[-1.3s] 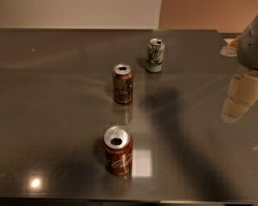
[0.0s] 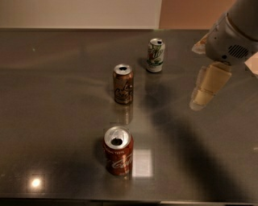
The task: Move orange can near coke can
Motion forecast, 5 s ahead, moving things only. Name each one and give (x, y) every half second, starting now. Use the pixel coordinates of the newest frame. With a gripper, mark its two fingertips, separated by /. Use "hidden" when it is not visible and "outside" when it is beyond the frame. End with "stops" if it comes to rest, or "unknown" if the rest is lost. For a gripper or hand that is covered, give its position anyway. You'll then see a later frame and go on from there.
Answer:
orange LaCroix can: (123, 84) (123, 84) (123, 84) (123, 84) (123, 84) (123, 85) (127, 86) (134, 90) (141, 102) (146, 114) (151, 124)
robot gripper: (195, 108)/(193, 50) (170, 105)/(170, 50) (149, 102)/(150, 52) (132, 99)/(135, 54) (122, 97)/(126, 54) (119, 90)/(121, 65) (123, 88)/(122, 68) (132, 93)/(127, 71) (142, 106)/(131, 82) (150, 120)/(135, 95) (156, 131)/(139, 106)

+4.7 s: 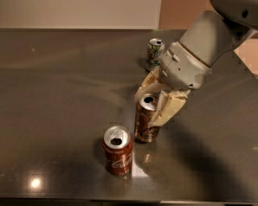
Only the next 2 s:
orange LaCroix can: (148, 118) (151, 126) (151, 132) stops
robot gripper: (152, 124)/(136, 99) (157, 134)/(139, 108) (157, 141)/(138, 115) (162, 146)/(136, 111) (179, 159)/(132, 95)

